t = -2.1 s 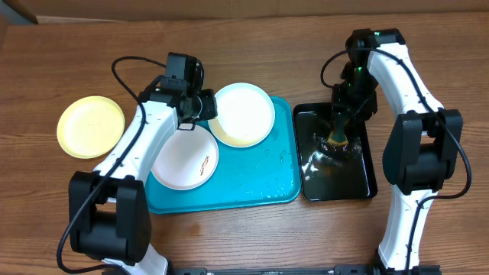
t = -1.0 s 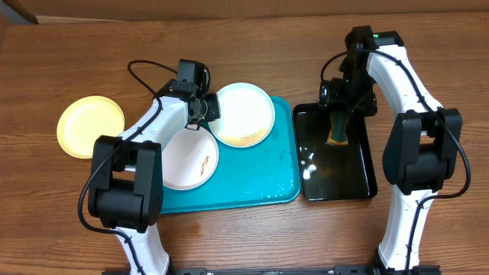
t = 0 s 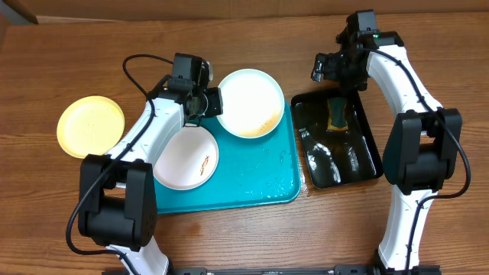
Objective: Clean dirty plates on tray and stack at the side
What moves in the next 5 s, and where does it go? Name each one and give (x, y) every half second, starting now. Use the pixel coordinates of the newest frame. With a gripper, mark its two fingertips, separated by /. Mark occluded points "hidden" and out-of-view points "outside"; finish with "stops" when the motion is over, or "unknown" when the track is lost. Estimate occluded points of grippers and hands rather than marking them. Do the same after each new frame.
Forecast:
white plate with yellowish liquid: (250, 103) (256, 105) (271, 107) (288, 106) (293, 102) (297, 99) (309, 103) (319, 108) (333, 107) (326, 102) (313, 102)
robot's left gripper: (217, 105)/(217, 105) (224, 106)/(224, 106) (235, 107)/(236, 107) (255, 102)/(255, 102) (258, 95)/(258, 95) (258, 91)/(258, 91) (277, 96)/(277, 96) (295, 94)/(295, 94) (317, 97)/(317, 97) (310, 96)/(310, 96) (271, 88)/(271, 88)
robot's right gripper: (313, 77)/(343, 84) (308, 81)/(337, 90) (374, 78)/(385, 84) (385, 126)/(385, 126) (371, 148)/(371, 148) (369, 150)/(370, 151) (392, 109)/(396, 112) (391, 109)/(396, 112) (391, 104)/(398, 109) (391, 105)/(398, 110) (387, 103)/(394, 108)

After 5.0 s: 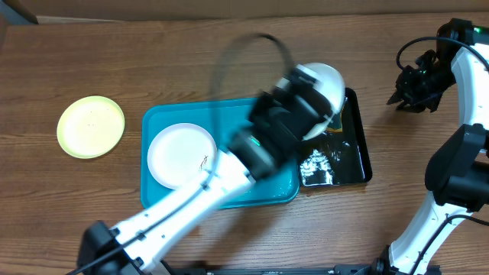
white plate with yellowish liquid: (313, 102) (199, 85) (99, 101) (94, 120) (93, 120) (91, 124) stops
white plate with brown streak: (182, 156) (182, 156) (182, 156) (182, 156) (182, 156) (182, 156) (182, 156) (182, 156) (185, 155) (200, 148) (213, 143)
robot's left gripper: (271, 88)/(271, 88) (156, 95)/(157, 95) (65, 128)/(65, 128) (67, 142)/(67, 142) (69, 144)/(69, 144) (52, 159)/(64, 140) (101, 156)/(114, 134) (142, 157)/(163, 145) (147, 168)/(164, 159) (168, 163)/(180, 156) (197, 153)/(209, 148)
robot's right gripper: (387, 103)/(394, 108) (342, 97)/(351, 102) (268, 116)/(279, 115) (245, 132)/(257, 128) (251, 134)/(264, 129) (254, 134)/(267, 129) (262, 139)/(280, 134) (275, 135)/(294, 131) (278, 134)/(297, 131) (289, 130)/(308, 127) (311, 121)/(330, 121)

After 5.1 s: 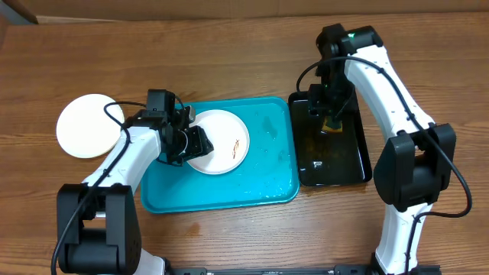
green and yellow sponge: (333, 115) (333, 115) (333, 115) (333, 115) (332, 121) (332, 125) (333, 123) (330, 122) (331, 125) stops
robot's left gripper: (199, 152)/(211, 148) (172, 139)/(187, 135) (173, 146)/(187, 142) (188, 156)/(195, 153) (193, 162)/(201, 159) (192, 163)/(204, 158) stops
robot's right gripper: (313, 120)/(333, 121) (313, 116)/(333, 117) (312, 112)/(331, 113) (314, 119)/(333, 120) (323, 127)/(342, 128) (327, 133)/(344, 134) (318, 115)/(344, 116) (330, 115)/(332, 116) (325, 122)/(349, 122) (330, 132)/(339, 133) (316, 111)/(345, 113)

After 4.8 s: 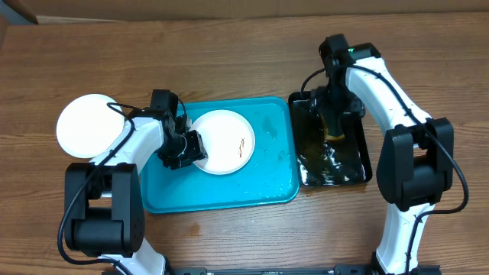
white plate with brown streak: (221, 142) (221, 142) (221, 142) (222, 142) (228, 142) (234, 142) (238, 142) (239, 140) (244, 136) (250, 135) (254, 141)
green and yellow sponge: (333, 125) (333, 126) (333, 126) (333, 127) (336, 123) (331, 122) (321, 123) (319, 121) (302, 118) (278, 118) (258, 127)
robot's left gripper: (191, 163)/(206, 157) (191, 163)/(206, 157) (190, 162)/(207, 155) (192, 153)/(198, 151) (194, 150)/(194, 150) (204, 146)/(204, 146) (202, 145)/(202, 145) (203, 143)/(203, 143) (207, 141)/(208, 141) (217, 142)/(217, 142) (216, 143)/(216, 143)
robot's right gripper: (318, 114)/(349, 115) (323, 117)/(335, 118) (317, 120)/(346, 121) (317, 128)/(341, 129) (333, 125)/(333, 125) (331, 124)/(332, 124) (321, 126)/(322, 126) (320, 124)/(321, 124) (319, 116)/(319, 116) (272, 125)/(272, 125) (258, 134)/(258, 134)

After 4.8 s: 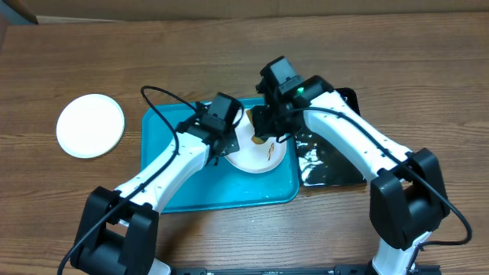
green and yellow sponge: (258, 127) (259, 127) (260, 125) (259, 126) (261, 131) (267, 138) (267, 139) (259, 130) (255, 127) (258, 135) (270, 128)
robot's right gripper: (258, 132)/(258, 132) (262, 130)/(262, 130) (268, 128)/(268, 128) (269, 123)/(269, 122) (268, 134)/(276, 123) (281, 138)/(281, 137) (272, 156)/(272, 155) (261, 140)/(262, 140) (252, 144)/(253, 144) (258, 158)/(258, 158) (281, 135)/(282, 134)

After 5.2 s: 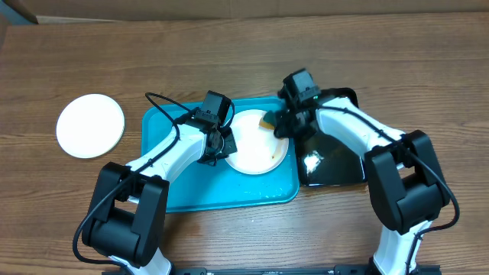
white plate with brown streak: (255, 142) (255, 143) (254, 144) (254, 144) (254, 144) (254, 144) (254, 144) (254, 144) (254, 144) (252, 134) (251, 128)
green and yellow sponge: (274, 122) (327, 101) (341, 125) (338, 134) (339, 131) (337, 132) (334, 132) stops
robot's left gripper: (223, 152)/(223, 152) (222, 152)/(223, 152) (222, 153)/(223, 152) (219, 154)/(225, 153) (219, 154)/(225, 153) (220, 154)/(224, 153) (218, 156)/(226, 153) (218, 155)/(226, 153) (219, 155)/(224, 153) (217, 147)/(217, 147) (220, 122)/(220, 122)
robot's right gripper: (280, 129)/(281, 129) (328, 108)/(329, 108) (340, 128)/(340, 128) (331, 130)/(349, 133) (331, 116)/(351, 118) (335, 126)/(338, 126) (325, 125)/(339, 127) (331, 139)/(337, 139) (319, 102)/(353, 106) (354, 97)/(389, 108) (365, 96)/(400, 110)

